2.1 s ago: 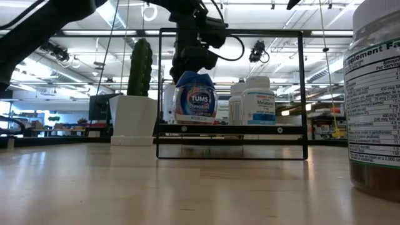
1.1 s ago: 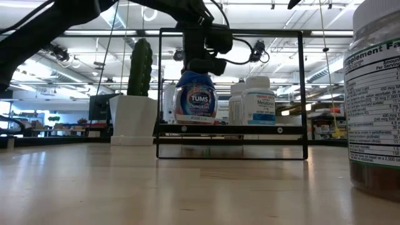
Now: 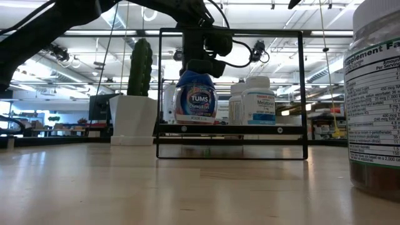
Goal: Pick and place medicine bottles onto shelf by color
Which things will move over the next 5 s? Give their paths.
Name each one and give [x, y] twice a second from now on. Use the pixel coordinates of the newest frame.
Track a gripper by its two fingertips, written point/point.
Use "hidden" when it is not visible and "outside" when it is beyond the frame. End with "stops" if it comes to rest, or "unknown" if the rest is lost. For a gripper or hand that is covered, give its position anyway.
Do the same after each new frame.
robot's left gripper: [191, 108]/[195, 107] [192, 103]/[196, 101] [192, 78]/[199, 74] [190, 46]/[198, 36] [185, 6]/outside outside outside outside outside [176, 3]/outside [174, 0]/outside
robot's right gripper: outside/[290, 8] outside/[290, 8] outside/[295, 2] outside/[350, 6] outside outside outside outside outside outside [325, 48]/[331, 55]

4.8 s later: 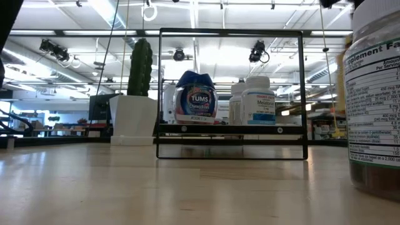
amber bottle with yellow cap: [358, 76] [293, 89] [251, 100] [237, 103] stops
robot's left gripper: [176, 2]/outside outside [163, 1]/outside [163, 3]/outside [163, 3]/outside [163, 3]/outside [164, 1]/outside outside outside outside outside
robot's right gripper: [360, 36]/[364, 46] [283, 63]/[291, 67] [238, 75]/[247, 78] [231, 81]/[240, 84] [228, 80]/[239, 84] [228, 79]/[241, 83] [236, 43]/[249, 52] outside/[256, 19] outside outside outside

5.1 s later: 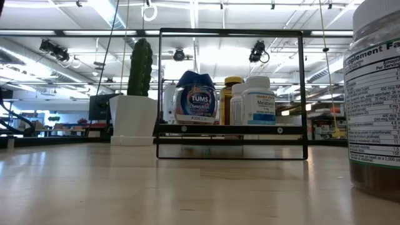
robot's right gripper: outside outside outside outside outside outside outside [353, 10]/[350, 24] [264, 45]/[268, 47] [237, 81]/[242, 82] [228, 97]/[233, 97]

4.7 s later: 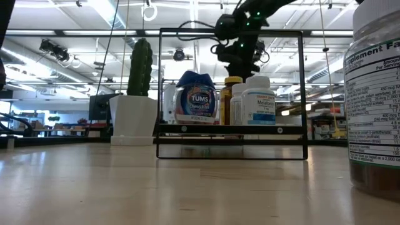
robot's right gripper: [232, 91]/[238, 92] [227, 98]/[233, 98] [226, 99]/[233, 99] [227, 106]/[234, 106] [226, 107]/[235, 107] [222, 103]/[232, 104] [239, 69]/[248, 74] [243, 59]/[252, 67] [251, 78]/[260, 84] [242, 82]/[250, 86] [241, 86]/[248, 89]

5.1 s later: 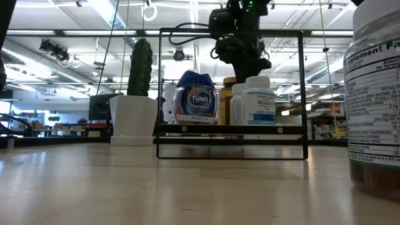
robot's left gripper: outside outside outside outside outside outside outside outside outside outside [393, 49]/outside
robot's right gripper: [242, 86]/[248, 89] [256, 68]/[262, 72] [278, 13]/[284, 22] outside outside outside outside outside outside outside outside

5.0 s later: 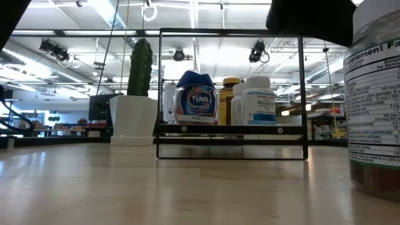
clear gummy bottle with green label: [392, 100] [392, 100] [396, 92] [381, 70] [295, 9] [244, 12] [300, 63] [355, 114] [370, 128] stops
robot's left gripper: [393, 49]/outside [375, 56]/outside [384, 51]/outside [370, 35]/outside outside outside outside outside outside outside outside

